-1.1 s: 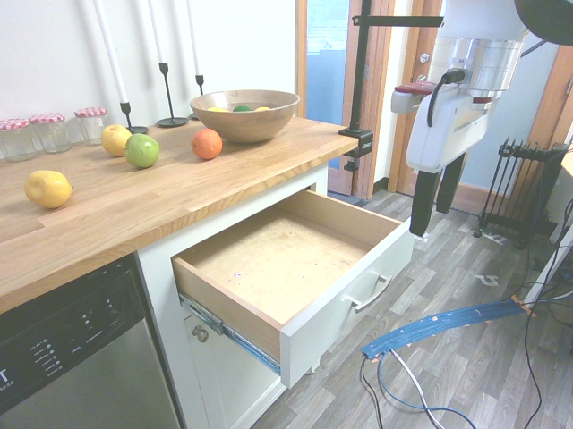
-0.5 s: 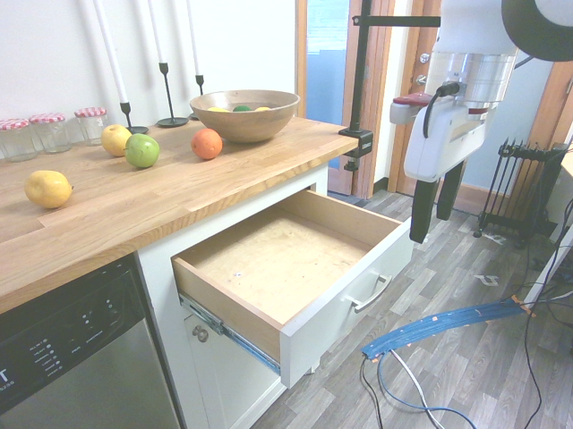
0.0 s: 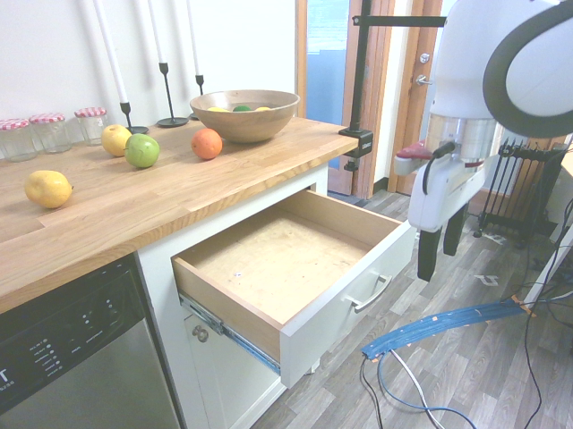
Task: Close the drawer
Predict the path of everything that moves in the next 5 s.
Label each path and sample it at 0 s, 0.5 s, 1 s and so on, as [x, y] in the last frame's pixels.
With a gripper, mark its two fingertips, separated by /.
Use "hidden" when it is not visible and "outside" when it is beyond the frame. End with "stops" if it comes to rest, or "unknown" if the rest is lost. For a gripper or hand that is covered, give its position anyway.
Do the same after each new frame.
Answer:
white-fronted wooden drawer: [294, 275] [294, 275] [294, 275] [294, 275] [294, 275] [294, 275] [293, 275] [287, 272] [281, 269] [271, 261] [261, 254]
white gripper with black fingers: [424, 280]/[449, 255] [421, 304]/[444, 278] [404, 323]/[424, 297] [392, 327]/[412, 301] [385, 321]/[404, 299] [378, 309]/[392, 297] [381, 310]/[387, 306] [370, 306]/[376, 302] [359, 301]/[365, 298] [336, 290]/[341, 287] [313, 278]/[318, 276]

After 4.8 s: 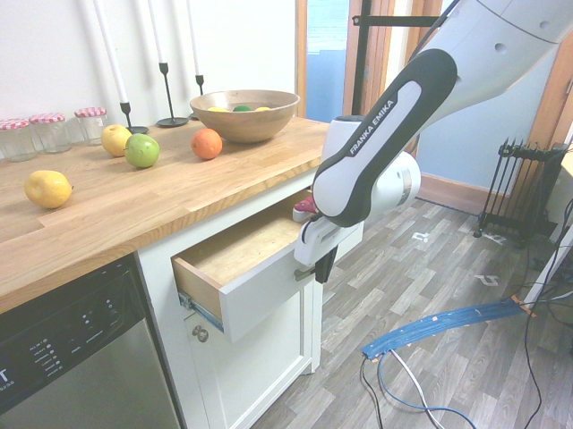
white-fronted wooden drawer: [264, 256] [256, 251] [250, 248] [244, 244] stops
white gripper with black fingers: [320, 282]/[325, 280] [304, 272]/[309, 269] [292, 263]/[296, 260] [282, 256]/[286, 255] [279, 254]/[283, 252] [278, 254]/[283, 252] [279, 255]/[284, 253] [284, 256]/[290, 254] [304, 264]/[317, 257] [339, 262]/[360, 248] [377, 262]/[400, 241]

